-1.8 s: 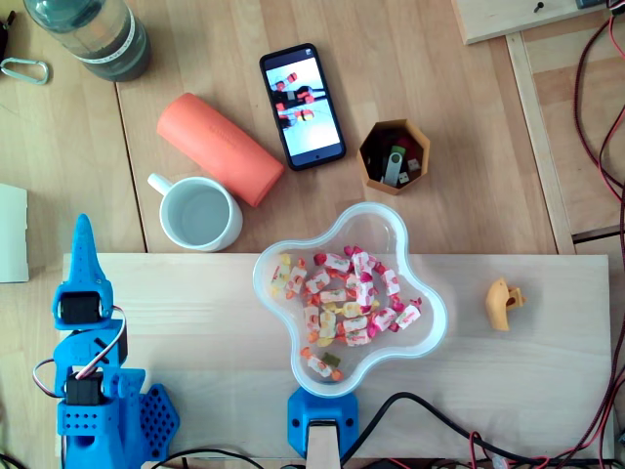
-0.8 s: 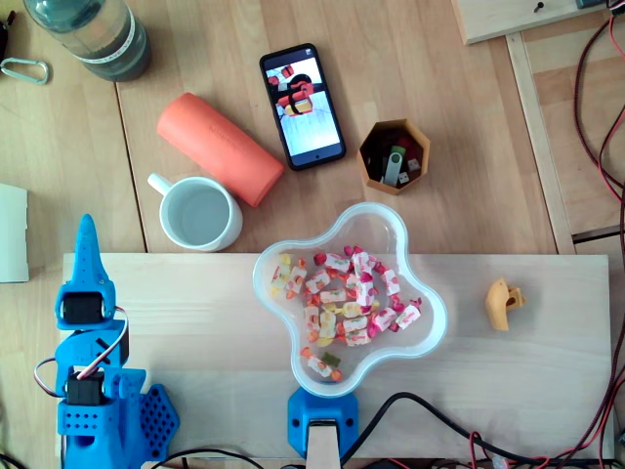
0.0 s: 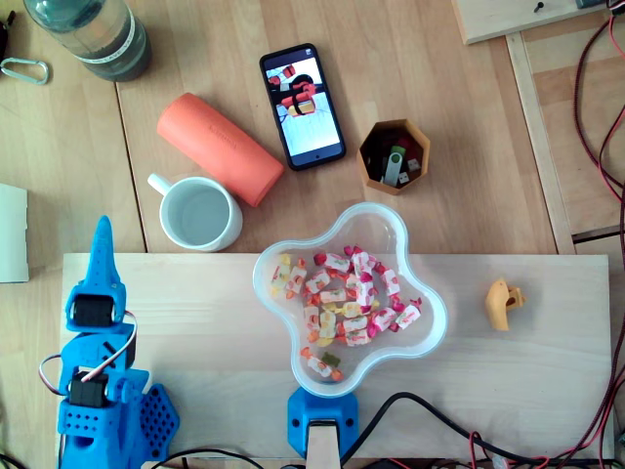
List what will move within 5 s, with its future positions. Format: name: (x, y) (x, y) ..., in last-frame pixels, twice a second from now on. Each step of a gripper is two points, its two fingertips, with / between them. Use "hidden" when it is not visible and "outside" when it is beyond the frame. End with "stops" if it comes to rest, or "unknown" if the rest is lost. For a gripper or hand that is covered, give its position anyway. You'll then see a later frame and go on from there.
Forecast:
gripper: (103, 218)/(103, 218) (142, 214)/(143, 215) (211, 243)/(214, 243) (281, 276)/(284, 276) (329, 287)/(333, 287) (332, 287)/(344, 286) (338, 284)/(361, 281) (356, 274)/(379, 271) (362, 286)/(385, 282) (348, 294)/(372, 289) (347, 296)/(371, 291)

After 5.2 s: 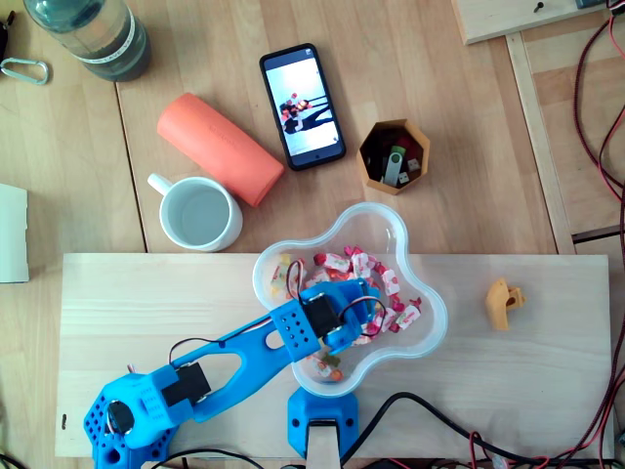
pink and white wrapped candy: hidden hidden hidden hidden (364, 290) hidden hidden hidden hidden (352, 278) (352, 278)
pink and white wrapped candy: (366, 260) (366, 260) (366, 260) (366, 260) (368, 257) (374, 246) stops
gripper: (347, 298)/(372, 293) (348, 299)/(369, 295) (348, 299)/(365, 296) (348, 299)/(364, 293) (341, 291)/(356, 282) (335, 287)/(348, 278) (335, 287)/(349, 278) (326, 292)/(341, 283) (331, 300)/(346, 291) (332, 299)/(347, 291) (341, 296)/(354, 285)

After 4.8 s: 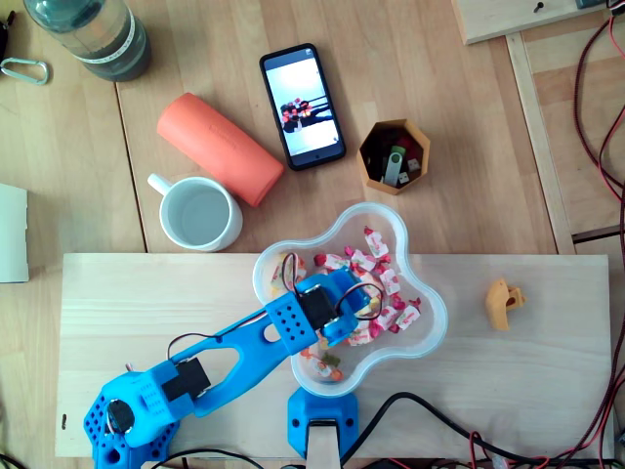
gripper: (339, 295)/(354, 287) (336, 285)/(347, 273) (332, 284)/(343, 271) (333, 288)/(339, 273) (343, 310)/(350, 294) (341, 310)/(347, 295) (341, 310)/(348, 295) (342, 310)/(351, 290) (341, 308)/(351, 285) (339, 301)/(348, 278) (345, 298)/(354, 274)

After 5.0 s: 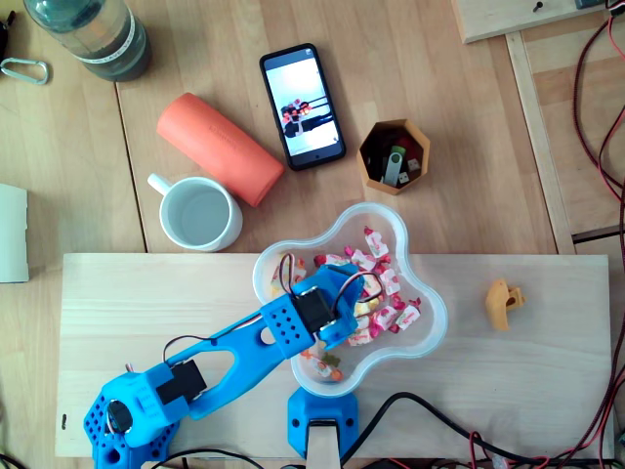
pink and white wrapped candy: hidden hidden hidden hidden hidden hidden hidden (358, 280) (355, 279) (345, 260) (318, 244)
gripper: (345, 298)/(354, 274) (346, 292)/(355, 269) (351, 289)/(360, 266) (343, 294)/(352, 271) (342, 295)/(350, 273) (342, 295)/(346, 284) (342, 295)/(346, 286) (342, 294)/(346, 284) (344, 287)/(348, 276) (337, 254)/(340, 243) (307, 242)/(309, 231)

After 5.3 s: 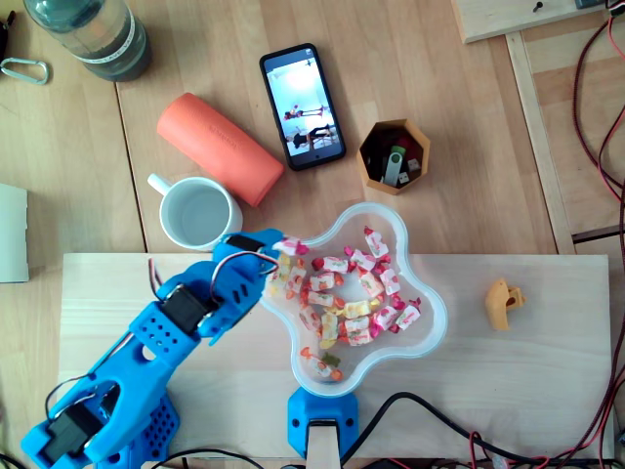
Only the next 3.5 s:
pink and white wrapped candy: (289, 246) (249, 226) (209, 204) (197, 208) (197, 212) (199, 211) (208, 208) (215, 206)
gripper: (279, 245)/(281, 236) (239, 225)/(241, 216) (197, 203)/(199, 194) (187, 210)/(188, 201) (187, 212)/(189, 203) (187, 212)/(190, 197) (175, 216)/(178, 191) (104, 202)/(90, 195)

